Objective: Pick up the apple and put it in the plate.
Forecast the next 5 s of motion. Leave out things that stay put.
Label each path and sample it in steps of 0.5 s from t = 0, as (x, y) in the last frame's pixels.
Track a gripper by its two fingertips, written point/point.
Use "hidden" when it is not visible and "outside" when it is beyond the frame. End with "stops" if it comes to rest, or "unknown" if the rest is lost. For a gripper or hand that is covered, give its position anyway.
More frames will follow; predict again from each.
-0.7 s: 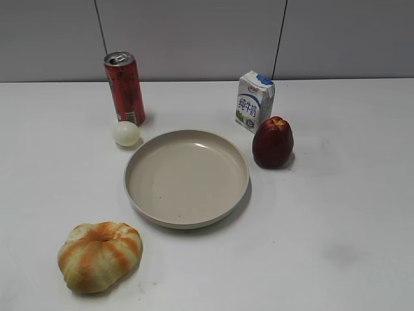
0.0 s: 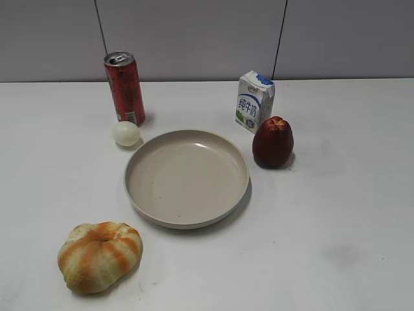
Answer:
dark red apple: (273, 143) (273, 143) (273, 143) (273, 143) (246, 122) (220, 110) (204, 132) (189, 153) (179, 167) stops
black robot gripper: outside outside outside (261, 143)/(290, 132) (234, 121)/(266, 110) (211, 100)/(246, 88) (213, 84)/(250, 71) (214, 67)/(255, 55) (215, 58)/(257, 45) outside outside

